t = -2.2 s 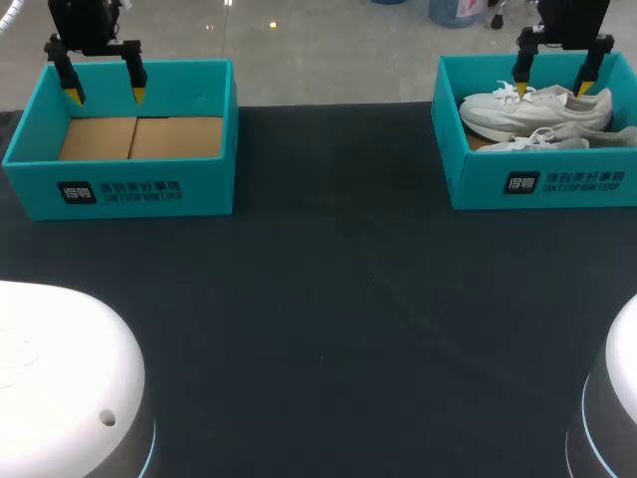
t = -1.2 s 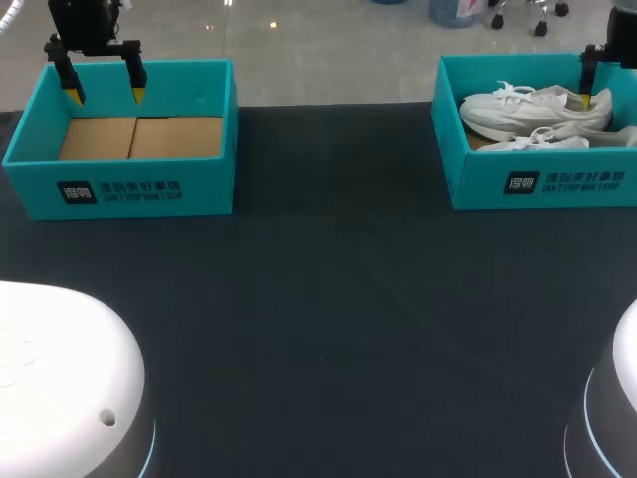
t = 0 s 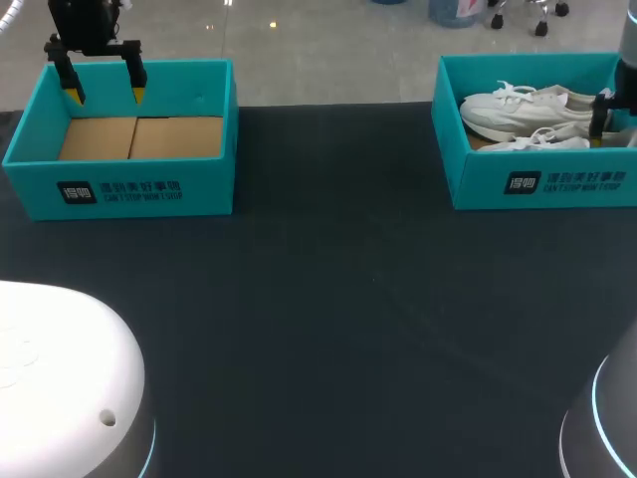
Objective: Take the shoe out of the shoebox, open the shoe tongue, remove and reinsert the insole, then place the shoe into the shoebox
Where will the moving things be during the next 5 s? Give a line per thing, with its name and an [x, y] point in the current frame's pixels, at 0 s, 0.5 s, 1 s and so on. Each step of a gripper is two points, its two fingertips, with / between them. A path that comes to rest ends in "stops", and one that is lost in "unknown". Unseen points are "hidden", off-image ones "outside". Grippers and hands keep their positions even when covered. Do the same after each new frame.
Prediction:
white sneaker: [559, 151] [557, 151] [556, 143] [559, 119] [562, 88] [559, 68] [552, 80] [529, 103] [491, 138] [441, 178] [399, 214]
right gripper: [594, 152]/[635, 155] [606, 162]/[633, 164] [620, 153]/[630, 154] [630, 121]/[635, 122] [635, 77]/[635, 79] [635, 54]/[635, 56] [635, 68]/[635, 70] [613, 94]/[625, 96] [580, 132]/[600, 136] [529, 178]/[548, 182] [485, 219]/[504, 224]

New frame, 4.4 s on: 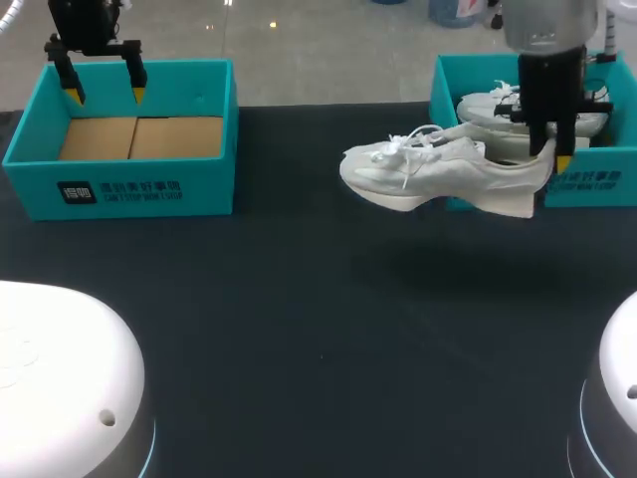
white sneaker: [450, 171] [408, 207] [388, 226] [377, 230] [364, 251] [350, 276] [342, 292] stops
right gripper: [538, 169]/[557, 173] [493, 211]/[513, 216] [474, 232]/[493, 237] [460, 239]/[480, 246] [444, 259]/[462, 265] [427, 283]/[445, 288] [408, 294]/[437, 299] [394, 279]/[447, 282] [397, 266]/[457, 258] [404, 259]/[455, 243] [414, 249]/[445, 215]

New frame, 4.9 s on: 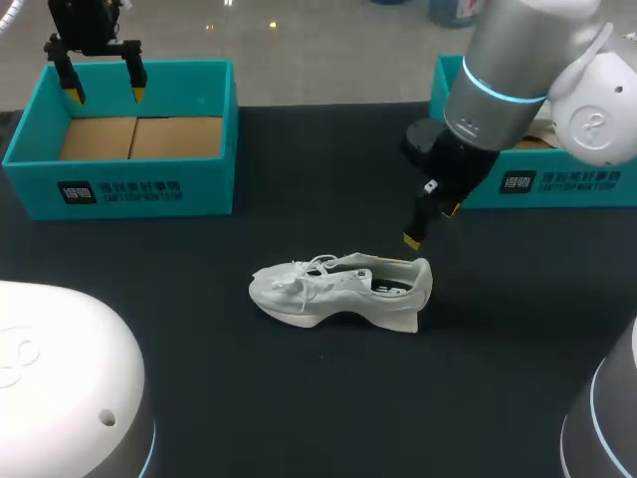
right gripper: [413, 248]/[450, 216] [418, 255]/[428, 209] [432, 266]/[428, 220] [452, 270]/[443, 227] [467, 270]/[457, 227] [477, 273]/[468, 228] [483, 284]/[475, 237] [484, 294]/[478, 246] [483, 293]/[479, 245] [473, 297]/[474, 248] [452, 305]/[460, 256]

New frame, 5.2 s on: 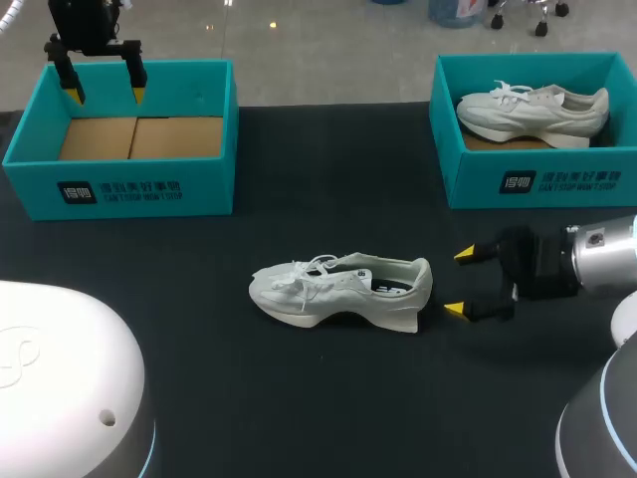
white sneaker: [342, 292] [342, 292] [342, 292] [342, 292] [341, 292] [339, 293] [348, 297] [355, 296] stops
left gripper: [81, 105]/[139, 104] [81, 105]/[139, 104] [81, 105]/[139, 104] [81, 105]/[139, 104] [81, 105]/[139, 104] [81, 105]/[139, 104] [81, 105]/[139, 104] [81, 105]/[139, 104] [90, 106]/[149, 102] [100, 108]/[159, 100] [118, 114]/[178, 103]
right gripper: [444, 306]/[454, 258] [428, 312]/[438, 265] [412, 312]/[428, 266] [401, 315]/[416, 270] [390, 318]/[405, 274] [386, 319]/[400, 278] [401, 317]/[405, 276] [409, 315]/[410, 274] stops

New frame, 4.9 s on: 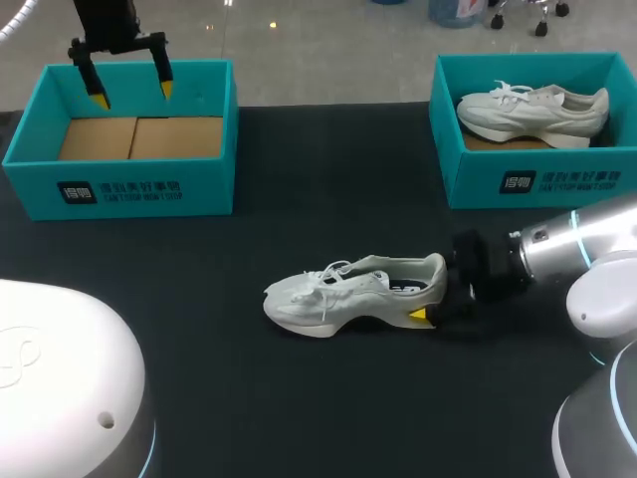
left gripper: [108, 110]/[167, 99] [161, 130]/[221, 123] [214, 151]/[275, 148] [255, 166]/[315, 166] [268, 170]/[326, 173] [292, 189]/[351, 194] [310, 229]/[369, 242] [326, 245]/[384, 261] [336, 258]/[392, 277] [327, 263]/[383, 282] [313, 264]/[367, 275]

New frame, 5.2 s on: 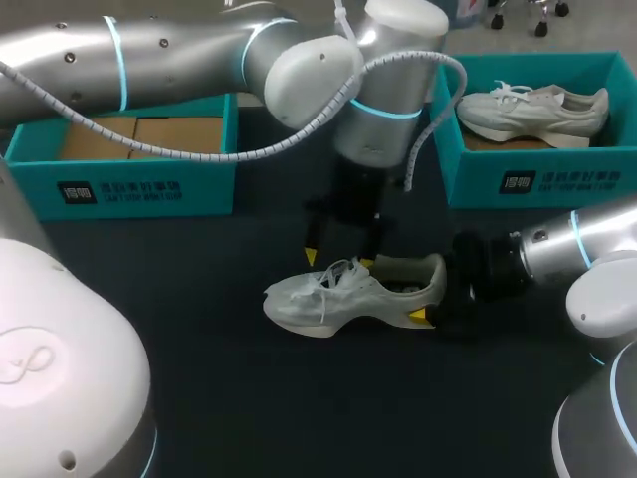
left gripper: [312, 266]/[362, 272] [332, 269]/[338, 269] [297, 268]/[303, 268] [283, 275]/[311, 270] [270, 281]/[319, 272] [268, 262]/[324, 260] [275, 231]/[327, 245] [311, 213]/[344, 236] [351, 194]/[366, 221] [357, 198]/[370, 225] [364, 208]/[376, 236]

